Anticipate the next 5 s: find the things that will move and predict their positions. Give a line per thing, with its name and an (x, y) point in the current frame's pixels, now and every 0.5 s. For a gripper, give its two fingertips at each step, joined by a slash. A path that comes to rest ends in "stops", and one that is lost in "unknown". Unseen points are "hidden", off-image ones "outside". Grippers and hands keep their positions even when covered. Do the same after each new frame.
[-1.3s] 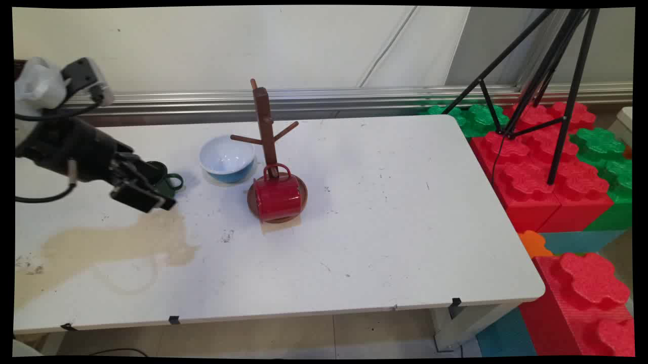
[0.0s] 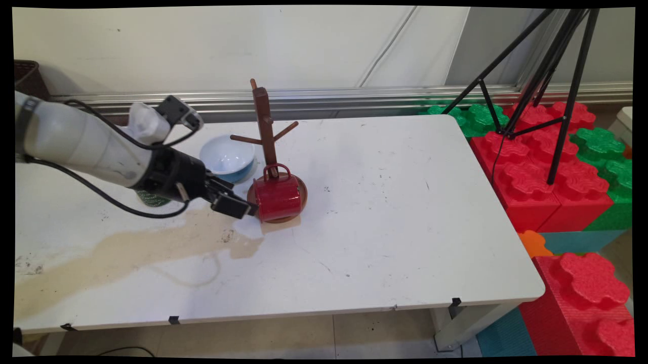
red mug: (277, 196) (277, 196) (277, 196) (277, 194) (274, 192) (273, 191) (277, 189) (279, 190) (278, 196) (254, 194) (210, 193)
black robot gripper: (255, 211)/(243, 188) (272, 214)/(260, 192) (279, 215)/(267, 193) (281, 212)/(273, 198) (278, 209)/(275, 203) (278, 208)/(275, 202) (281, 206)/(278, 201) (283, 209)/(280, 204) (281, 216)/(278, 210) (257, 215)/(254, 209) (212, 214)/(209, 208)

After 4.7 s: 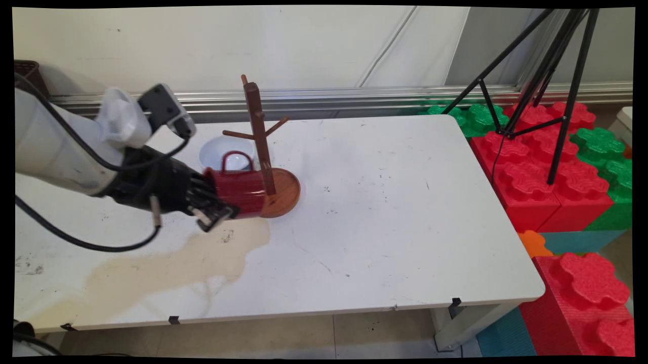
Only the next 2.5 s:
red mug: (237, 190) (188, 196) (146, 203) (124, 217) (124, 232) (127, 243)
black robot gripper: (239, 211)/(236, 205) (188, 216)/(186, 210) (143, 223)/(142, 217) (122, 237)/(123, 231) (123, 252)/(124, 246) (128, 263)/(128, 257)

